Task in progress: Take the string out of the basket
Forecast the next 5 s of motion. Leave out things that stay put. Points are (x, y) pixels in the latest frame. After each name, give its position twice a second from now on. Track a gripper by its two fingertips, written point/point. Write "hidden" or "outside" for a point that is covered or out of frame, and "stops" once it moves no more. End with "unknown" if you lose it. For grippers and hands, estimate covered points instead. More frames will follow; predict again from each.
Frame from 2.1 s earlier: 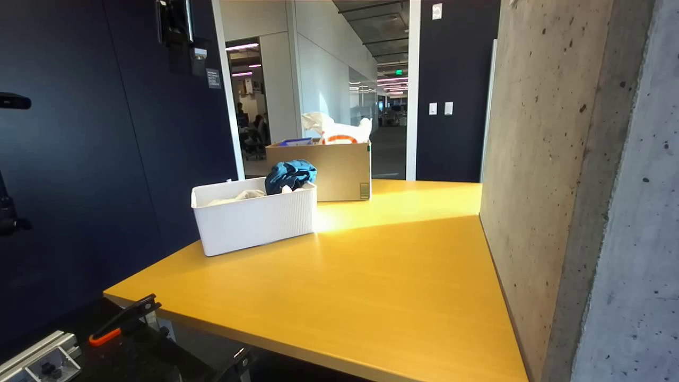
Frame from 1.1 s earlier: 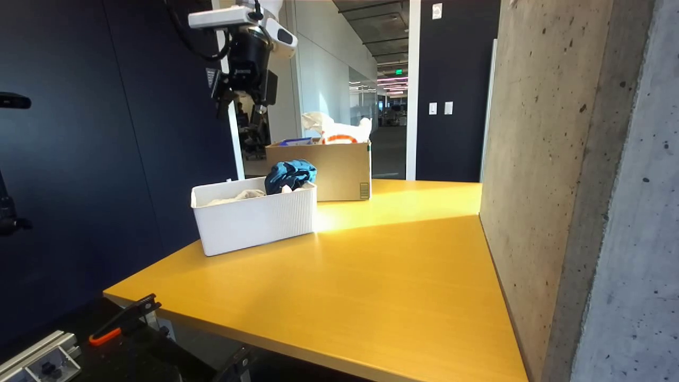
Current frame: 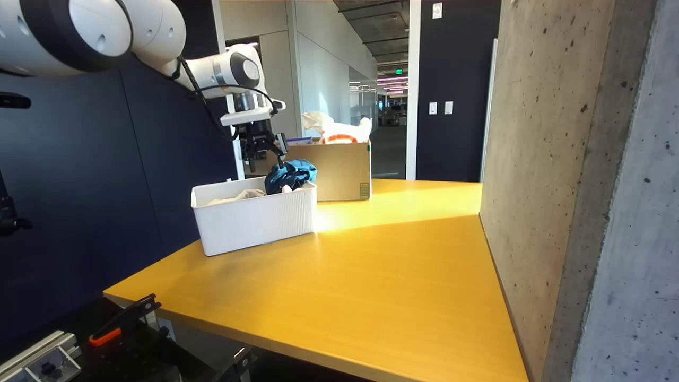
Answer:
white string: hidden hidden hidden hidden hidden hidden hidden hidden hidden (227, 194) (229, 176)
gripper: (282, 167)/(257, 171) (264, 185)/(238, 190) (264, 203)/(237, 207) (268, 220)/(240, 224) (271, 222)/(243, 225) (270, 225)/(243, 229) (260, 235)/(241, 239) (249, 235)/(245, 236) (239, 223)/(236, 224) (228, 182)/(226, 183) (226, 151)/(223, 152)

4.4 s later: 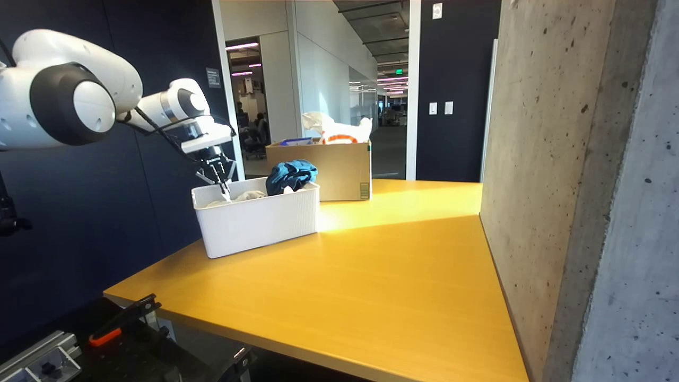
white string: (227, 197) (228, 179) (229, 160) (229, 143) (231, 137) (238, 134) (260, 147) (282, 160) (301, 177) (309, 208) (316, 219)
gripper: (230, 191)/(227, 192) (226, 157)/(224, 158) (224, 130)/(222, 131) (224, 110)/(222, 111) (223, 101)/(222, 101) (231, 97)/(231, 97) (249, 103)/(249, 103) (271, 117)/(271, 116) (294, 144)/(295, 143) (309, 186)/(310, 185) (329, 232)/(330, 231)

